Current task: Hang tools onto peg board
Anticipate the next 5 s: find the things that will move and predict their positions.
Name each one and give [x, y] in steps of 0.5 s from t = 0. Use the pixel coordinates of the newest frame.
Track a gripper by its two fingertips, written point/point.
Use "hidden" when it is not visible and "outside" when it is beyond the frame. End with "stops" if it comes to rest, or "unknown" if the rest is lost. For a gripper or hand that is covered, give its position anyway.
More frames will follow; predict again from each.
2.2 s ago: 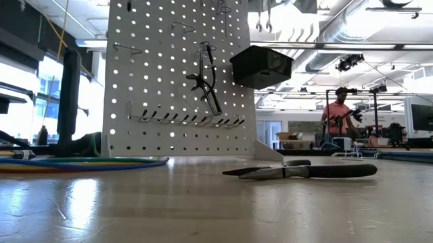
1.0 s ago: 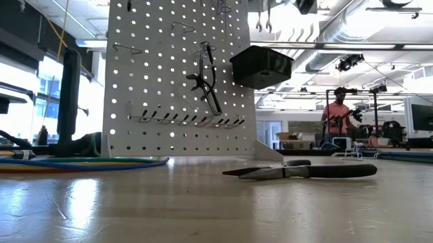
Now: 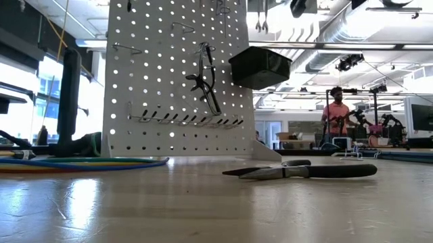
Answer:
robot's right gripper: outside outside outside outside outside/[339, 6] outside/[356, 7] [326, 28]/[327, 41] [272, 43]/[272, 43] [263, 59]/[263, 59] [231, 55]/[231, 55] [234, 56]/[234, 56]

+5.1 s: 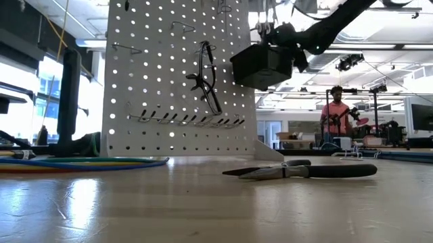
grey pegboard: [183, 70] [185, 65] [187, 62] [178, 58] [173, 56] stops
black-handled needle-nose pliers: [302, 171] [302, 171] [300, 171] [293, 173] [290, 173] stops
black safety glasses: [206, 78] [205, 72] [201, 66] [182, 57] [173, 53] stops
robot's right gripper: [235, 55]/[235, 55] [246, 53]/[246, 53] [262, 48]/[262, 48] [270, 40]/[270, 40] [275, 39]/[275, 39] [356, 29]/[356, 31] outside outside outside outside outside

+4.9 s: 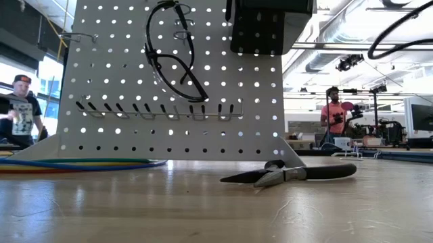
black and yellow tape measure: hidden [428, 24] hidden hidden hidden [277, 9] stops
robot's right gripper: outside outside outside outside outside outside outside outside/[270, 7] outside outside outside

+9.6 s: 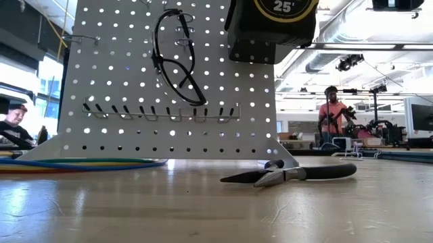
grey pegboard: [171, 59] [171, 59] [171, 59] [178, 59] [196, 59] [224, 59] [234, 59] stops
black and yellow tape measure: [276, 11] [276, 11] [276, 11] [286, 11] [309, 11] [337, 9] [347, 9] stops
black safety glasses: [177, 58] [177, 58] [177, 58] [185, 58] [204, 59] [229, 60] [238, 59] stops
robot's left gripper: outside outside [30, 19]/[30, 19] [61, 38]/[61, 38] [99, 39]/[99, 39] [131, 47]/[131, 47] [118, 44]/[118, 44] [98, 35]/[98, 35] [85, 9]/[85, 9] outside [75, 1]/[75, 1]

